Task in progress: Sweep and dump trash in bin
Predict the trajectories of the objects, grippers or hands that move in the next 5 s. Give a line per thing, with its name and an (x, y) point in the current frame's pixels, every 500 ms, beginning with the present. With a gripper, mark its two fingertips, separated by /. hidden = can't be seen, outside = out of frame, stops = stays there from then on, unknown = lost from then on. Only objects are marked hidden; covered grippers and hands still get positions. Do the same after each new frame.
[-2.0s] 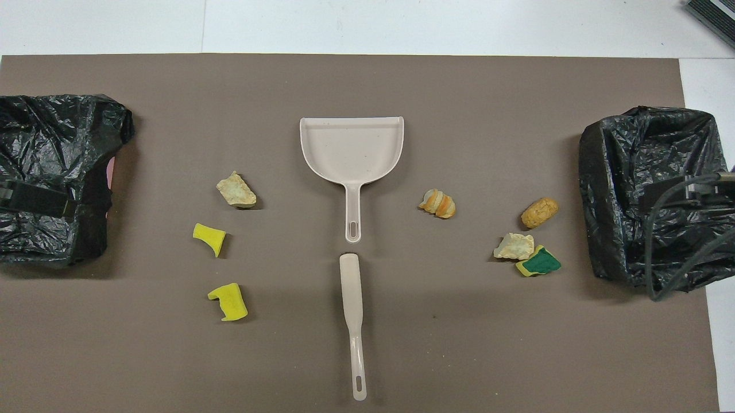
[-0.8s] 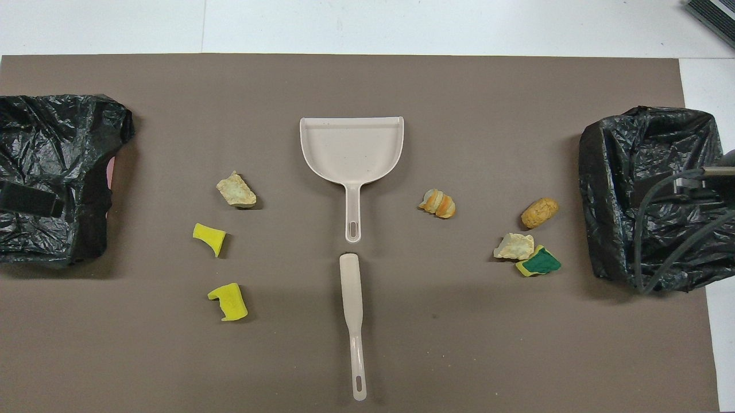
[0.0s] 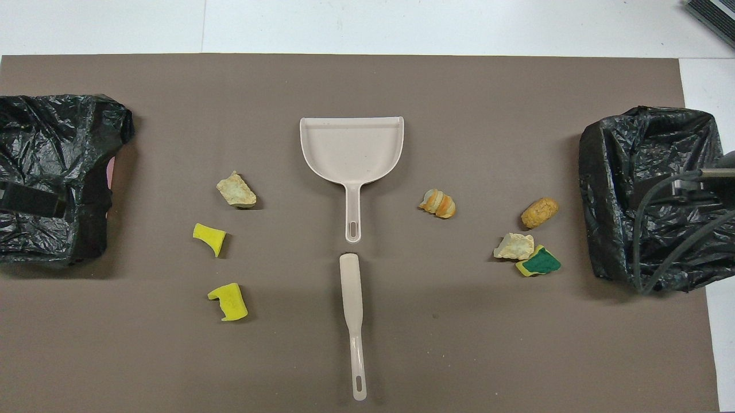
beige hand brush: (354, 321) (354, 321) (354, 321) (354, 321) (354, 321) (354, 321) (354, 321) (354, 321) (354, 321) (350, 324) (307, 320)
robot's left gripper: (57, 208)/outside (82, 212)/(14, 197) (163, 238)/(98, 226) (274, 279)/(216, 270) (347, 323)/(295, 318) (377, 346)/(332, 341) (376, 349)/(331, 346) (375, 354)/(339, 354) (370, 358)/(342, 358) (358, 361)/(346, 361) (311, 356)/(297, 356)
robot's right gripper: (698, 205)/(634, 202) (697, 206)/(633, 202) (695, 206)/(631, 203) (687, 206)/(623, 204) (682, 205)/(619, 203) (611, 193)/(555, 197) (541, 191)/(488, 194) (469, 192)/(419, 195) (416, 201)/(371, 200) (398, 215)/(355, 210) (376, 223)/(338, 221)

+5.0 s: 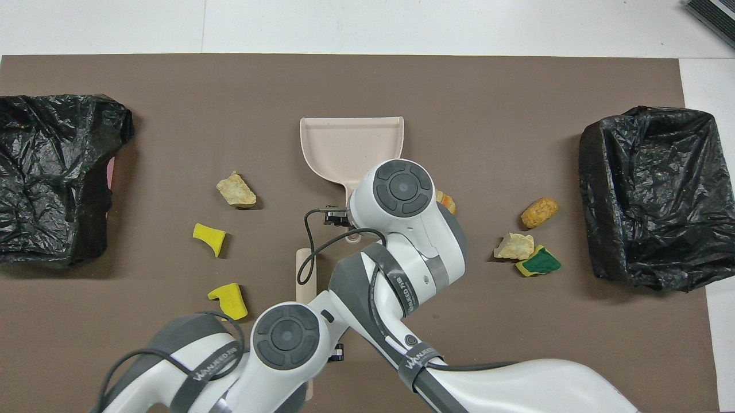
beige dustpan: (353, 158) (353, 158) (354, 158) (348, 165) (351, 177) (369, 201) (382, 235) (377, 239) (394, 252) stops
beige hand brush: (307, 320) (234, 305) (195, 332) (192, 348) (217, 351) (227, 333) (222, 285) (209, 281) (231, 279) (279, 285) (304, 282)
small yellow sponge piece: (210, 237) (210, 237) (210, 237) (210, 237) (210, 237) (210, 237) (208, 229) (209, 223) (254, 206) (276, 200) (276, 200)
L-shaped yellow sponge piece: (230, 301) hidden (230, 301) (230, 301) (230, 301) (230, 298) (236, 259) (231, 257) (261, 256) (308, 262) (336, 267)
robot's left gripper: (311, 356)/(297, 356) (238, 343)/(224, 344) (209, 366)/(195, 372) (218, 386)/(205, 394) (252, 368)/(242, 378) (258, 341)/(249, 351) (246, 308)/(235, 316) (219, 307)/(206, 311) (234, 313)/(221, 313) (296, 323)/(284, 322) (345, 320)/(332, 321)
robot's right gripper: (376, 223)/(338, 221) (370, 225)/(340, 223) (364, 222)/(349, 222) (366, 229)/(352, 233) (406, 230)/(394, 239) (449, 236)/(442, 249) (454, 238)/(452, 253) (461, 233)/(462, 248) (471, 232)/(473, 246) (469, 233)/(471, 248) (458, 238)/(459, 253)

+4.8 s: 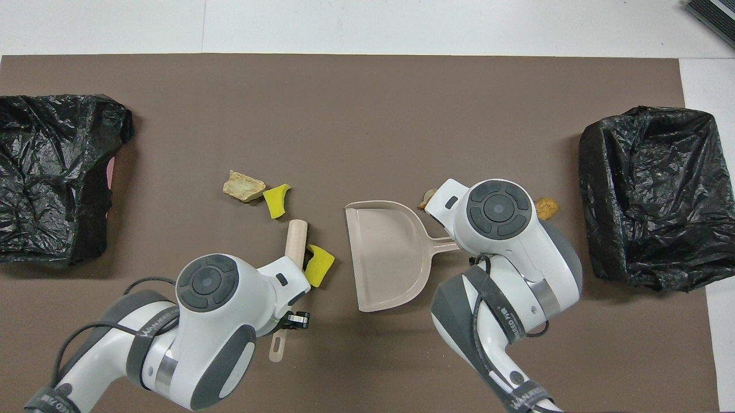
beige dustpan: (393, 254) (383, 256) (381, 256) (381, 256) (381, 256) (381, 256) (372, 253) (367, 251) (370, 251) (372, 253) (365, 258)
beige hand brush: (288, 287) (324, 275) (260, 214) (207, 169) (197, 173) (235, 210) (288, 252) (313, 260) (305, 265) (292, 284) (306, 307)
tan stone-like chunk: (243, 187) (243, 187) hidden (243, 187) (243, 187) (272, 211) (312, 256) (326, 274) (325, 273) (323, 273) (328, 269)
small yellow sponge piece: (276, 200) (276, 200) (276, 200) (276, 200) (276, 200) (304, 216) (336, 246) (346, 257) stops
L-shaped yellow sponge piece: (318, 264) (359, 271) (365, 272) (365, 272) (365, 272) (365, 272) (364, 275) (365, 277) (369, 277) (372, 279) (366, 282)
robot's left gripper: (325, 330)/(313, 330) (346, 309)/(333, 310) (261, 250)/(248, 250) (190, 193)/(178, 190) (177, 207)/(166, 201) (214, 241)/(205, 234) (285, 292)/(274, 287) (317, 297)/(305, 296) (314, 304)/(301, 306) (277, 341)/(264, 345) (330, 342)/(318, 346)
robot's right gripper: (462, 236)/(464, 251) (458, 239)/(459, 253) (458, 239)/(459, 254) (458, 239)/(459, 254) (458, 239)/(460, 254) (458, 239)/(460, 254) (443, 241)/(444, 255) (442, 241)/(443, 255) (448, 240)/(448, 255) (446, 242)/(447, 257) (439, 245)/(440, 260)

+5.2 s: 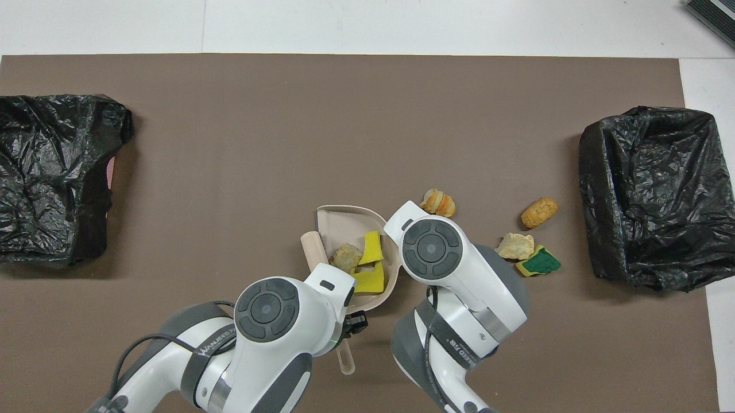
beige dustpan: (363, 258) (375, 246) (387, 233) (499, 211) (620, 191) (716, 181) (734, 173) stops
beige hand brush: (327, 299) (318, 319) (308, 339) (321, 363) (335, 380) (338, 383) (339, 383) (332, 365) (330, 359) stops
tan stone-like chunk: (346, 258) (359, 246) (372, 233) (480, 212) (598, 193) (694, 187) (685, 189) (672, 180) stops
small yellow sponge piece: (371, 248) (387, 236) (403, 224) (514, 199) (635, 178) hidden (734, 173) (726, 181) (696, 193) (684, 198) (673, 201)
L-shaped yellow sponge piece: (369, 279) (381, 267) (394, 255) (506, 234) (626, 215) (717, 209) (731, 208) (721, 215) (704, 225) (696, 226) (684, 218)
robot's left gripper: (347, 331)/(335, 335) (343, 344)/(330, 348) (323, 383)/(309, 386) outside outside outside outside (341, 386)/(312, 386) (294, 315)/(242, 310) (207, 249)/(146, 241) (127, 223)/(57, 215)
robot's right gripper: (439, 246)/(440, 260) (439, 246)/(440, 261) (471, 224)/(471, 239) (576, 187)/(577, 203) (721, 168)/(723, 186) outside outside outside outside outside outside

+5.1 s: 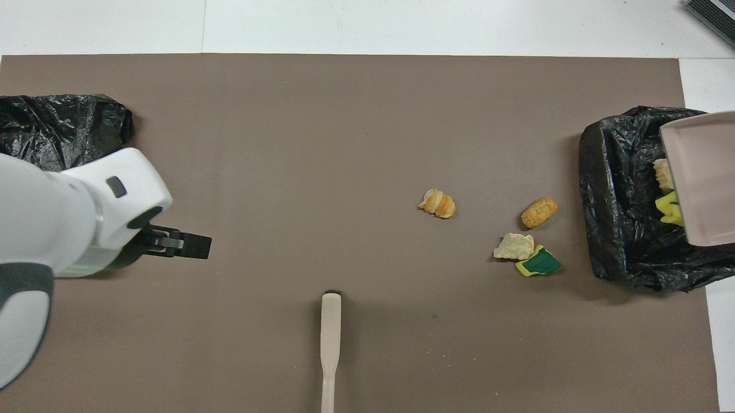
beige dustpan: (734, 174) (616, 156) (510, 125) (437, 126) (389, 145) (363, 164) stops
L-shaped yellow sponge piece: (681, 216) (658, 212) hidden (656, 212) stops
robot's left gripper: (123, 221)/(53, 212) (117, 208)/(48, 199) (103, 205)/(33, 196) (95, 205)/(24, 196) (88, 204)/(17, 197) (92, 201)/(21, 193) (104, 195)/(33, 185) (215, 175)/(155, 158) (322, 197)/(273, 180) (372, 227)/(330, 212) (381, 229)/(341, 219)
robot's right gripper: outside (673, 198)/(661, 212) (560, 206)/(543, 213) (442, 210)/(426, 213) (375, 235)/(360, 235) (373, 235)/(333, 232) (352, 289)/(307, 285) (357, 357)/(311, 355) (358, 383)/(315, 379) (352, 387)/(319, 385) (340, 386)/(328, 385)

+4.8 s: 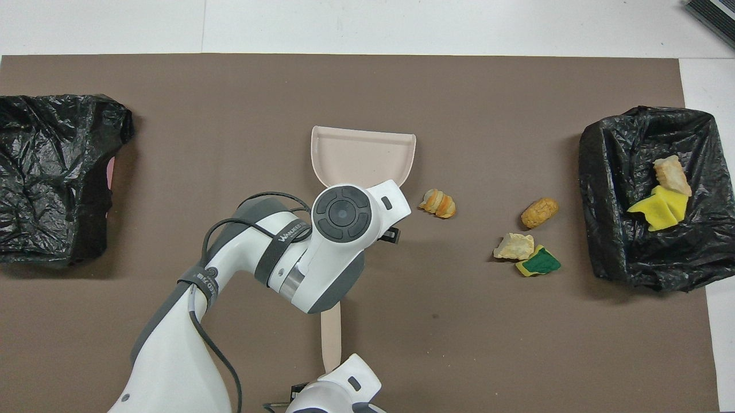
beige dustpan: (362, 170) (362, 170) (366, 163) (351, 174) (345, 178) (355, 192) (363, 204) (369, 216) (372, 224) stops
beige hand brush: (332, 361) (339, 357) (389, 347) (443, 327) (516, 293) (554, 287) (575, 280) (557, 271) (503, 264) (438, 266) (404, 271)
small striped croissant: (438, 203) (438, 203) (438, 203) (438, 203) (438, 203) (438, 203) (438, 203) (438, 203) (436, 202) (406, 190) (386, 182)
golden-brown nugget: (539, 212) (539, 212) (539, 212) (539, 212) (539, 212) (539, 212) (539, 212) (528, 207) (484, 193) (462, 185) (461, 185)
cream stone-like chunk: (514, 247) (514, 247) (514, 247) (514, 247) (514, 247) (514, 247) (514, 247) (509, 244) (470, 234) (406, 229) (375, 229)
green and yellow sponge piece: (539, 263) (539, 263) (539, 263) (539, 263) (539, 263) (539, 263) (539, 263) (530, 264) (484, 260) hidden hidden
robot's left gripper: (382, 232)/(342, 221) (374, 225)/(343, 217) (358, 214)/(344, 210) (327, 226)/(314, 218) (298, 218)/(289, 206) (300, 223)/(295, 209) (313, 229)/(308, 215) (317, 241)/(313, 226) stops
robot's right gripper: (345, 387)/(324, 386) (343, 382)/(331, 381) (391, 374)/(378, 372) (447, 353)/(434, 351) (546, 307)/(532, 307) (599, 303)/(585, 302) (585, 298)/(573, 298) (559, 288)/(547, 289) (504, 279)/(493, 279) (445, 283)/(434, 284) (409, 294)/(398, 295)

